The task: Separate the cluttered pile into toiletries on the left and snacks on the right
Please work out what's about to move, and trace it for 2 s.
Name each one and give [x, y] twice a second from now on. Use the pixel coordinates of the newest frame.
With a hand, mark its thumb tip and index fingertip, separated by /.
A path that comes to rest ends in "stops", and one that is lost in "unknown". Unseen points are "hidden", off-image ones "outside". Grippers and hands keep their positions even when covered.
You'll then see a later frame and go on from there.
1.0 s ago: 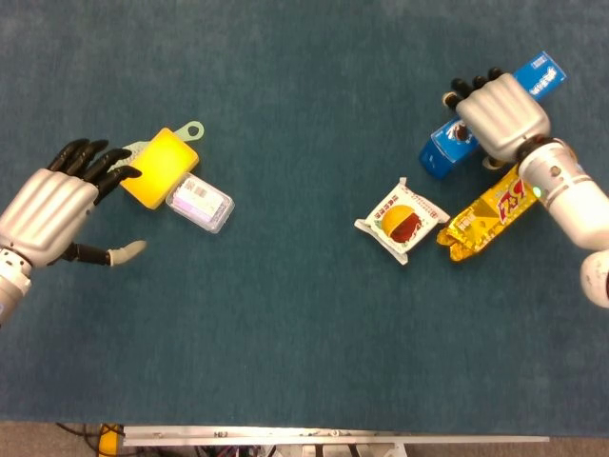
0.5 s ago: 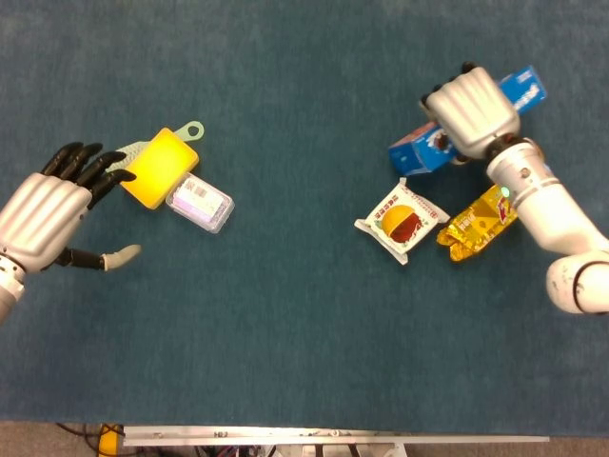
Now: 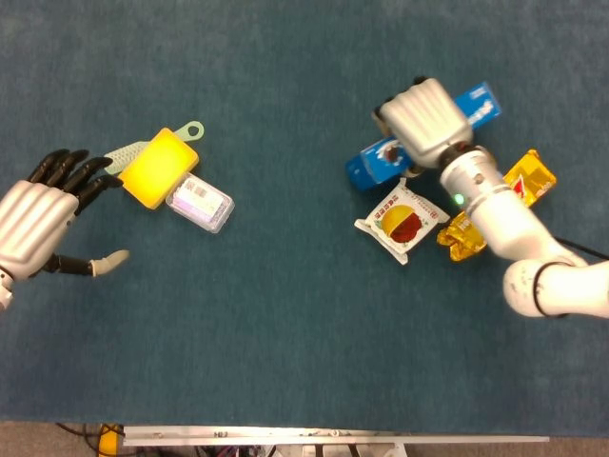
blue cookie box: [423, 136] [400, 145] stops
left robot hand: [128, 253]/[123, 182] [120, 251]/[111, 180] [68, 232]/[68, 152] [13, 235]/[12, 155] [4, 253]/[0, 175]
right robot hand: [405, 172]/[376, 116] [402, 179]/[354, 100] [484, 154]/[458, 57] [581, 173]/[579, 83] outside

